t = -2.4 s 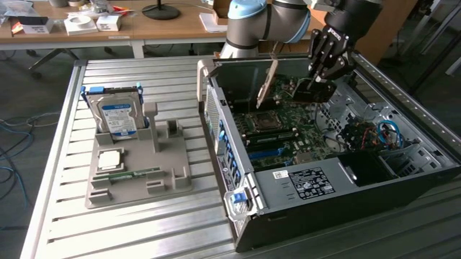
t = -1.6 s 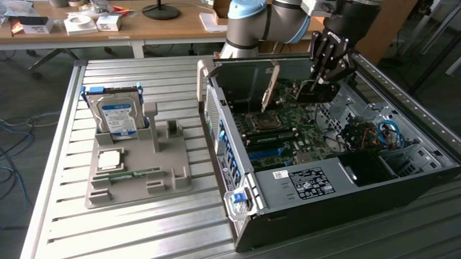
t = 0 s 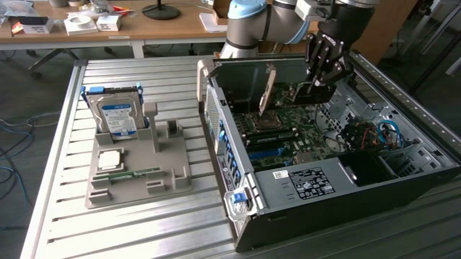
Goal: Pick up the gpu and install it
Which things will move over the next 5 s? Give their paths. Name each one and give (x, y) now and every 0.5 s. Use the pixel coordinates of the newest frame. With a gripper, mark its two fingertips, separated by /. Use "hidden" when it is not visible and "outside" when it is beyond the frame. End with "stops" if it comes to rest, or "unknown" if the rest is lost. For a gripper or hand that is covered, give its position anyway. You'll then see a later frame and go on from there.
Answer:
graphics card with metal bracket: (297, 93) (296, 94) (296, 94) (295, 95) (295, 96) (295, 97) (293, 98) (292, 98) (291, 101) (289, 104) (288, 105)
gripper: (309, 86)/(313, 91) (309, 86)/(313, 91) (308, 87)/(311, 92) (307, 87)/(311, 92) (308, 89)/(312, 94) (308, 90)/(312, 95) (306, 90)/(309, 95) (305, 90)/(309, 95) (304, 93)/(307, 98) (302, 96)/(305, 101) (300, 99)/(303, 104)

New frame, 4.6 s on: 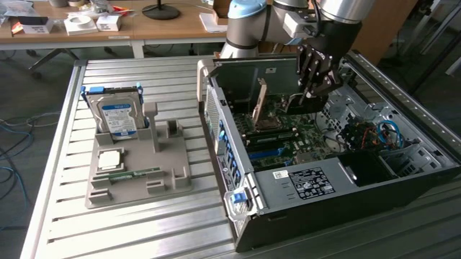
graphics card with metal bracket: (289, 104) (288, 106) (287, 107) (287, 109) (287, 110) (285, 111) (285, 113) (285, 116) (284, 118) (282, 120) (280, 122)
gripper: (302, 97)/(305, 102) (300, 99)/(303, 104) (300, 100)/(303, 105) (300, 102)/(303, 108) (300, 103)/(303, 109) (298, 104)/(301, 110) (297, 106)/(300, 111) (298, 110)/(301, 115) (295, 111)/(298, 117) (292, 115)/(296, 121) (291, 118)/(295, 123)

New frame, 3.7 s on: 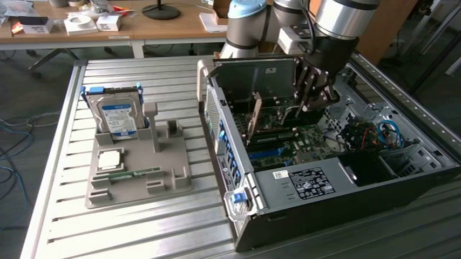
graphics card with metal bracket: (285, 117) (283, 119) (281, 121) (279, 123) (278, 125) (276, 126) (275, 127) (273, 128) (272, 129) stops
gripper: (298, 110)/(301, 116) (293, 114)/(296, 119) (292, 116)/(295, 122) (291, 118)/(295, 123) (290, 118)/(293, 124) (288, 120)/(291, 125) (288, 120)/(291, 126) (285, 121)/(288, 127) (284, 123)/(287, 128) (284, 124)/(286, 130) (283, 126)/(286, 132)

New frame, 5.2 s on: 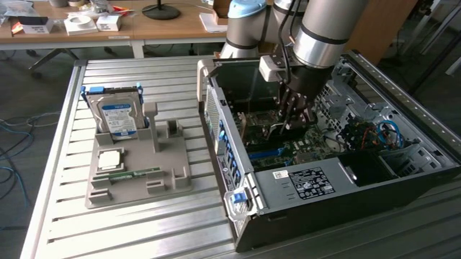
graphics card with metal bracket: (271, 133) (270, 134) (269, 135) (269, 136) (268, 137) (267, 138) (266, 139) stops
gripper: (283, 127)/(286, 133) (282, 129)/(285, 134) (281, 129)/(284, 135) (281, 130)/(284, 136) (280, 131)/(283, 137) (279, 132)/(282, 137) (278, 133)/(281, 138) stops

